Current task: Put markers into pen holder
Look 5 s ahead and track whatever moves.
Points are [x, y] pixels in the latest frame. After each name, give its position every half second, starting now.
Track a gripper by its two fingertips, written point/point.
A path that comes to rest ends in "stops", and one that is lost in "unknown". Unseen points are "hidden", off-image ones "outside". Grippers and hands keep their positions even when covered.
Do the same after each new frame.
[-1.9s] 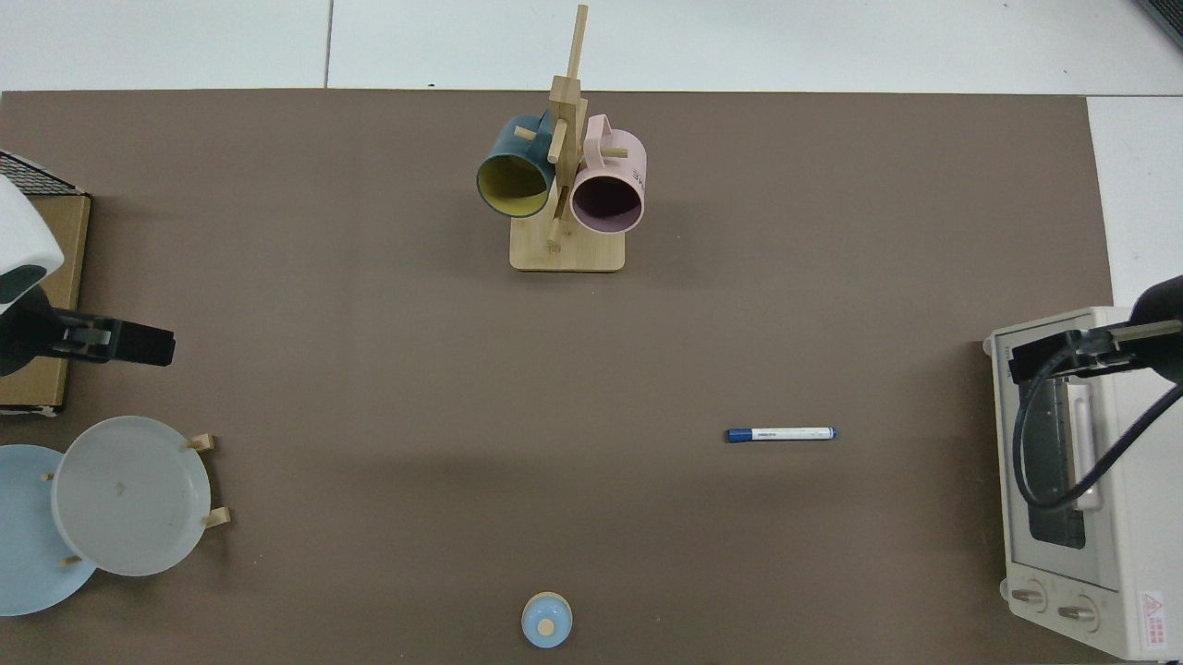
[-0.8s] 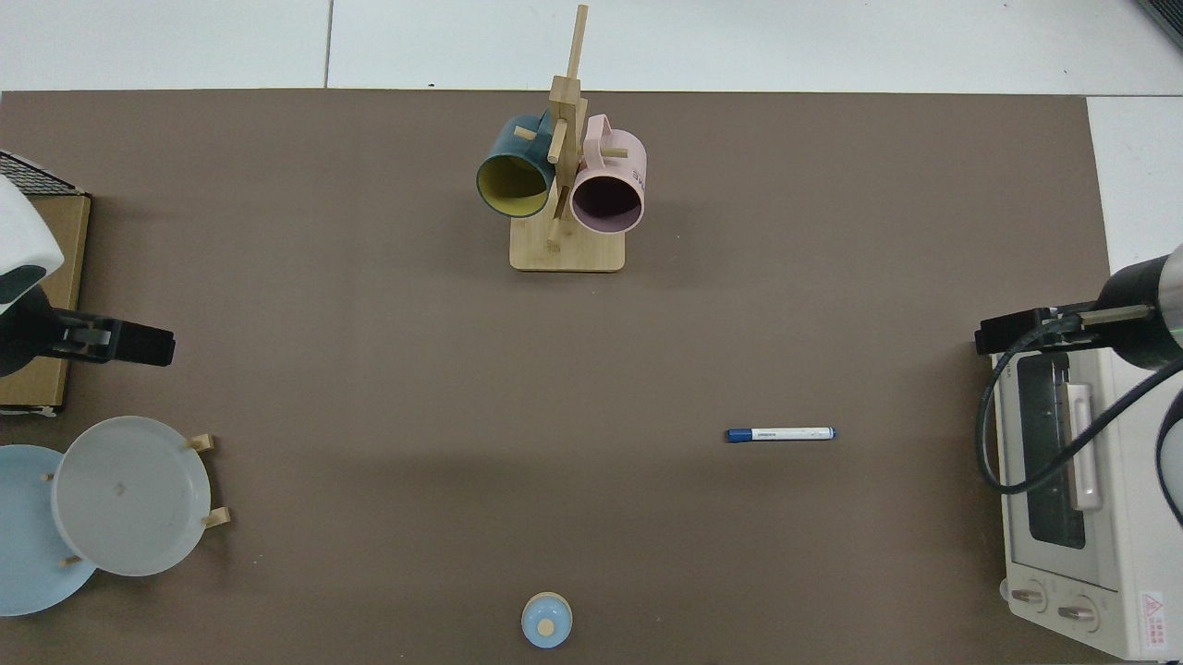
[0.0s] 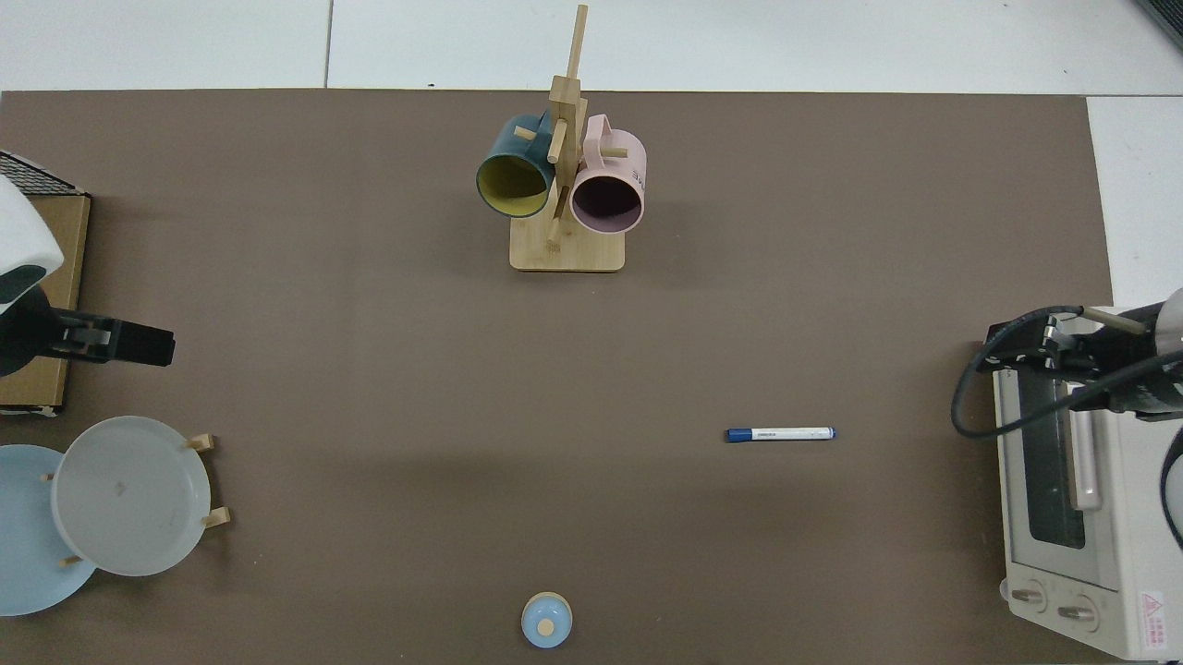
white marker with blue cap: [780, 434] [780, 434] [780, 434] [780, 434] [780, 434] [780, 436] [785, 443] [746, 414] [703, 403] [554, 431] [502, 445]
robot's left gripper: [165, 352]/[61, 341] [164, 353]/[59, 342] [209, 362]/[109, 344] [239, 374]/[145, 345] [239, 385]/[155, 344] [232, 395]/[167, 329] [243, 418]/[190, 343] [264, 407]/[243, 312] [308, 414]/[317, 315] [389, 433]/[408, 335] [450, 458]/[471, 375]
robot's right gripper: [1072, 399]/[984, 364] [941, 466]/[899, 392] [866, 480]/[853, 408] [832, 475]/[820, 409] [830, 479]/[816, 415] [823, 462]/[815, 427] [821, 444]/[818, 432] [782, 419]/[780, 406] [680, 417]/[679, 402] [582, 443]/[582, 428] [550, 457]/[551, 442]

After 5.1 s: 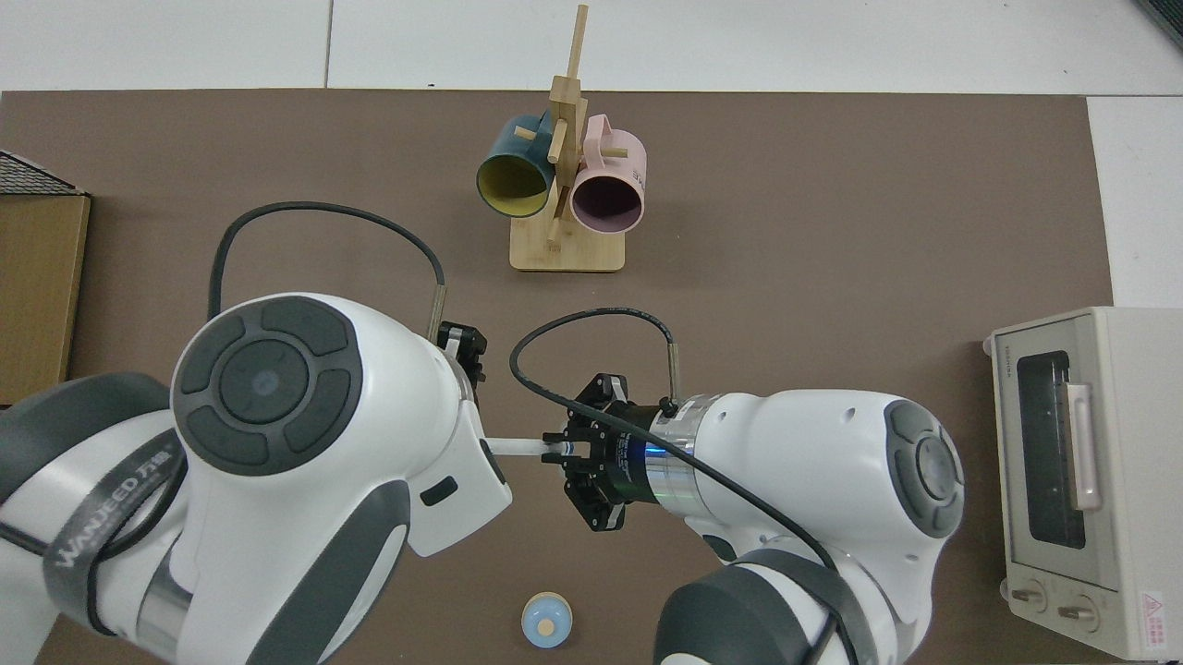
white marker with blue cap: [497, 447] [497, 439] [446, 426] [337, 403] [136, 377] hidden hidden hidden hidden hidden hidden
robot's left gripper: [458, 460]/[478, 385] [468, 439]/[473, 421] [455, 436]/[459, 419] [330, 418]/[333, 400] [75, 393]/[75, 376] outside outside outside outside outside outside
robot's right gripper: [549, 459]/[549, 443] [552, 451]/[553, 436] [565, 467]/[567, 415] [753, 440]/[719, 360] [981, 365]/[905, 324] [1102, 331]/[1006, 331] [1083, 338]/[986, 345] stops

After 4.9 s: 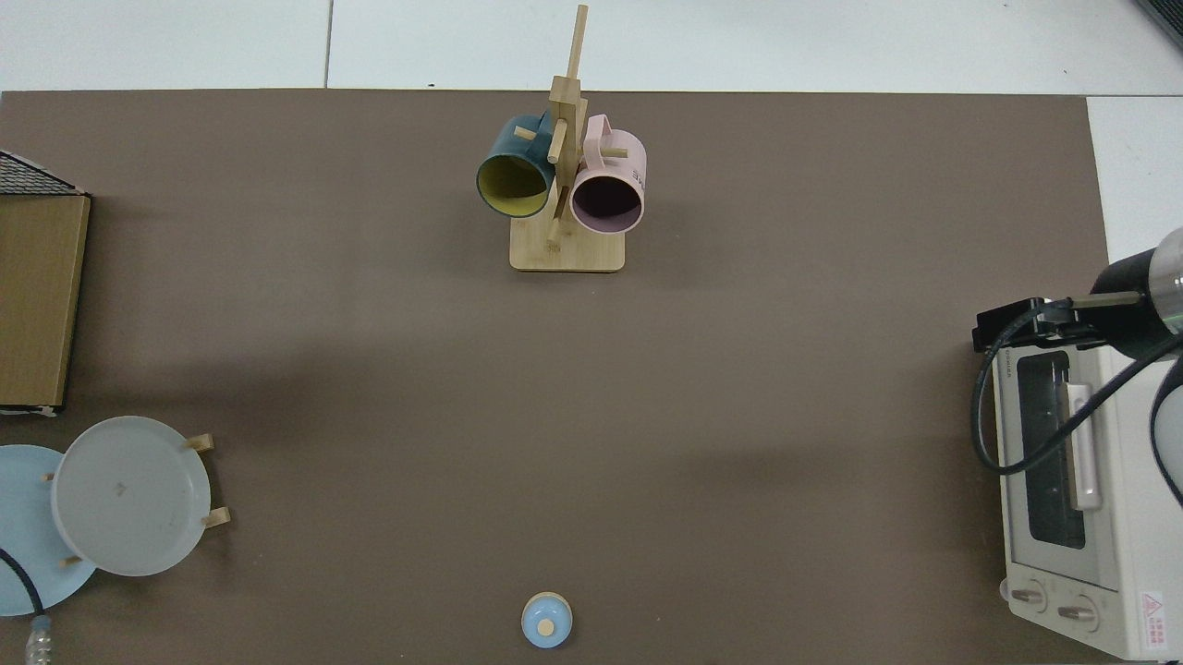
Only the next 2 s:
robot's left gripper: outside outside [51, 321]/[3, 246] [172, 340]/[92, 308] [201, 349]/[114, 339]

